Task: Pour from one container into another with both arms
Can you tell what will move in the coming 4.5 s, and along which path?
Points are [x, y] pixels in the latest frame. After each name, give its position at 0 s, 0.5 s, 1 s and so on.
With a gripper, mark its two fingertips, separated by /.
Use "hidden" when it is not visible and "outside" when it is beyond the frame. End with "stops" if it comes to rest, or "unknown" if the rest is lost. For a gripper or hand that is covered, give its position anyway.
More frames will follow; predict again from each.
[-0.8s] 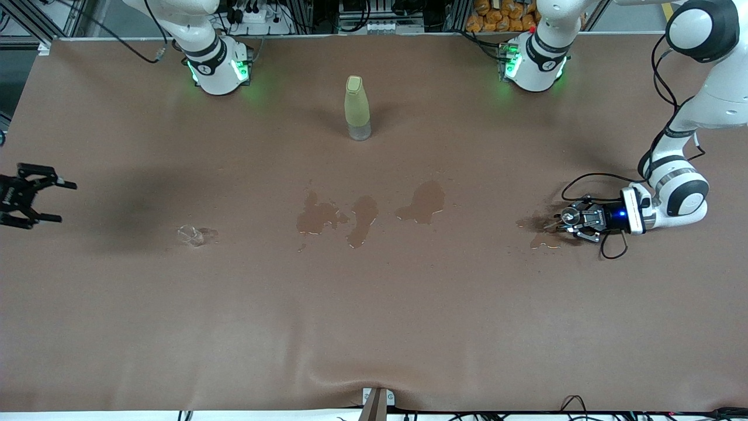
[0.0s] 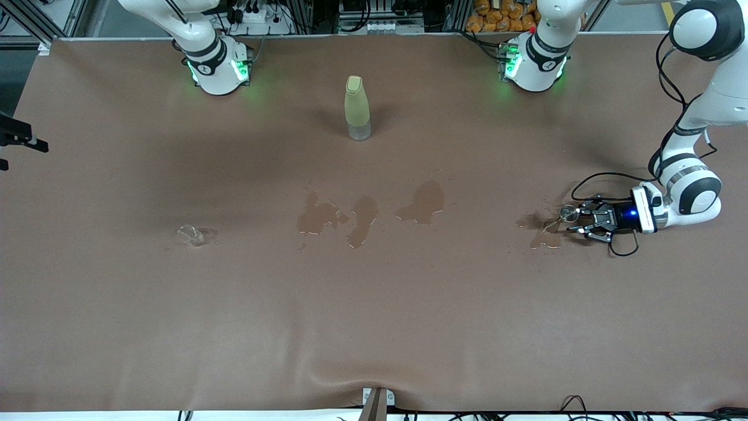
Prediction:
robot's left gripper: [566, 217]/[569, 229] [585, 211]/[588, 232] [608, 215]/[612, 248] [635, 221]/[638, 255] [647, 212]/[653, 243] [649, 207]/[666, 232] [632, 198]/[666, 214] [630, 193]/[672, 195] [647, 187]/[691, 189] [626, 175]/[674, 179]
robot's right gripper: [10, 166]/[47, 149] [35, 149]/[77, 142] [24, 145]/[68, 141] [12, 148]/[61, 145] [22, 143]/[72, 142] [21, 138]/[71, 137] [13, 140]/[64, 141] [15, 140]/[66, 141] [18, 142]/[68, 143] [20, 151]/[69, 150]

